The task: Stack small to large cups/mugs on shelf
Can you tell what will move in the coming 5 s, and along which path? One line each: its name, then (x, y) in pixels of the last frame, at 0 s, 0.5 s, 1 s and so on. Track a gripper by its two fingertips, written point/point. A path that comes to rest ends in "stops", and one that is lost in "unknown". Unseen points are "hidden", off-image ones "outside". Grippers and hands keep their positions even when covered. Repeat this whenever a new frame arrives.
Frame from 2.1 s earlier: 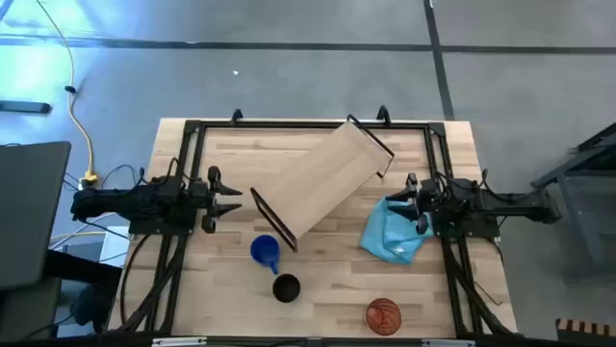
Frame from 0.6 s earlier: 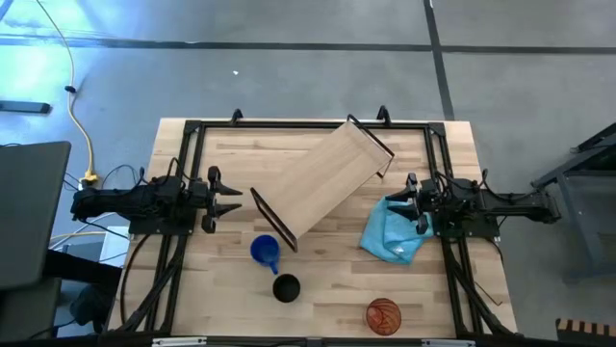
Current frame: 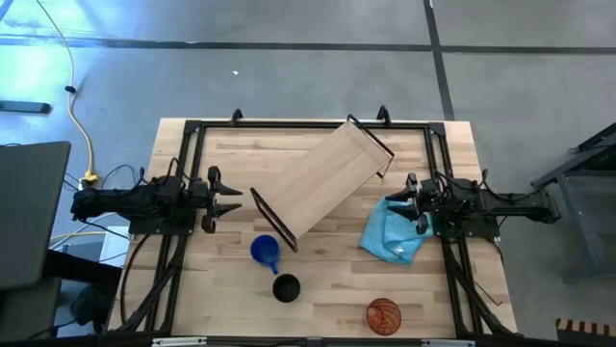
robot's left gripper: (243, 195)/(242, 205) (243, 195)/(242, 205) (243, 196)/(241, 205) (236, 188)/(232, 196) (236, 192)/(232, 199) (238, 186)/(234, 191) (240, 188)/(237, 193) (242, 200)/(238, 204) stops
robot's right gripper: (386, 207)/(385, 199) (386, 207)/(385, 199) (387, 205)/(385, 199) (389, 195)/(386, 194) (388, 197)/(385, 195) (396, 190)/(392, 187) (399, 212)/(396, 206) (412, 243)/(412, 236) (413, 269)/(413, 261) (395, 305)/(395, 297) (391, 309)/(392, 300)

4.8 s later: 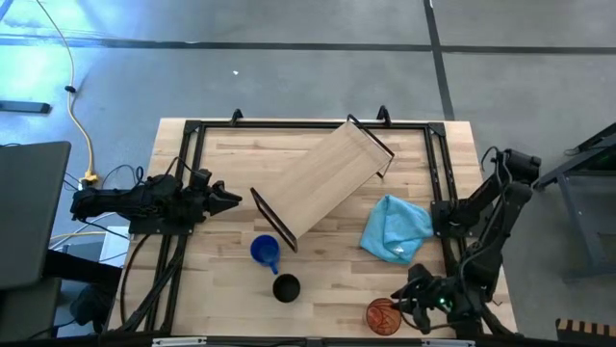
translucent orange cup: (383, 316) (385, 317) (376, 308) (380, 259) (366, 211) (336, 185) (330, 164) (341, 146) (350, 132) (355, 131) (355, 133)
robot's right gripper: (391, 308)/(392, 299) (385, 305)/(387, 296) (380, 292)/(380, 291) (382, 242)/(382, 242) (376, 175)/(376, 175) (333, 148)/(333, 148) (335, 148)/(335, 148) (346, 127)/(346, 127) (357, 114)/(357, 114) stops

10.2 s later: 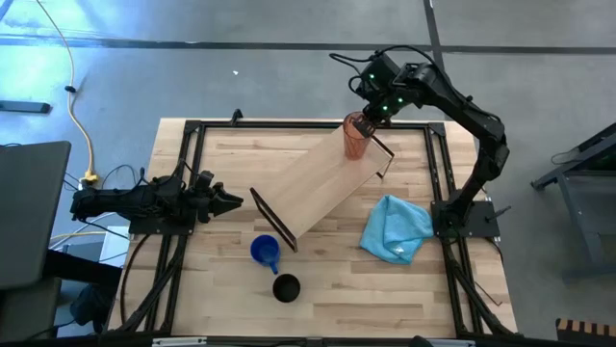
translucent orange cup: (357, 135) (357, 136) (358, 136) (355, 138) (353, 139) (340, 146) (319, 164) (303, 182) (300, 188) stops
robot's right gripper: (363, 118)/(363, 118) (363, 119)/(363, 119) (363, 120)/(364, 120) (360, 124)/(361, 123) (361, 124)/(361, 124) (347, 132)/(347, 132) (319, 149)/(319, 149) (309, 174)/(309, 174) (305, 167)/(305, 167) stops

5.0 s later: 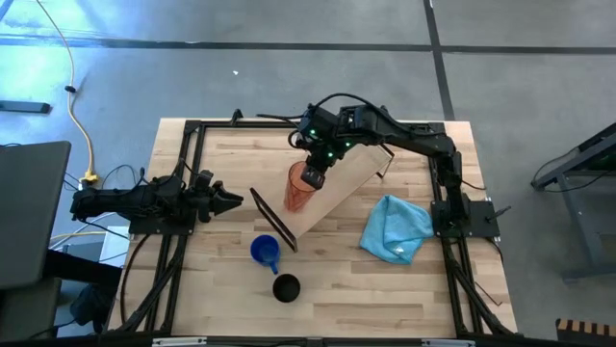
robot's right gripper: (305, 171)/(305, 171) (303, 172)/(303, 172) (302, 172)/(303, 172) (302, 175)/(304, 170) (299, 175)/(301, 171) (292, 183)/(294, 178) (289, 179)/(291, 175) stops

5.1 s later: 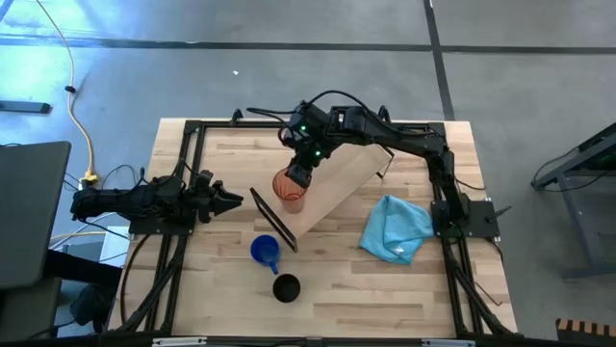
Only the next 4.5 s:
robot's left gripper: (243, 199)/(242, 203) (243, 199)/(242, 203) (243, 198)/(242, 202) (243, 201)/(241, 205) (237, 223)/(233, 224) (228, 232)/(223, 232) (223, 227)/(215, 227) (244, 253)/(237, 258) (279, 270)/(278, 279) (287, 277)/(289, 288)
robot's right gripper: (286, 176)/(288, 170) (288, 176)/(289, 171) (300, 169)/(301, 163) (356, 176)/(355, 169) (384, 218)/(383, 211) (376, 253)/(376, 247) (341, 265)/(339, 258) (340, 241)/(340, 233) (403, 202)/(401, 193) (428, 190)/(425, 180)

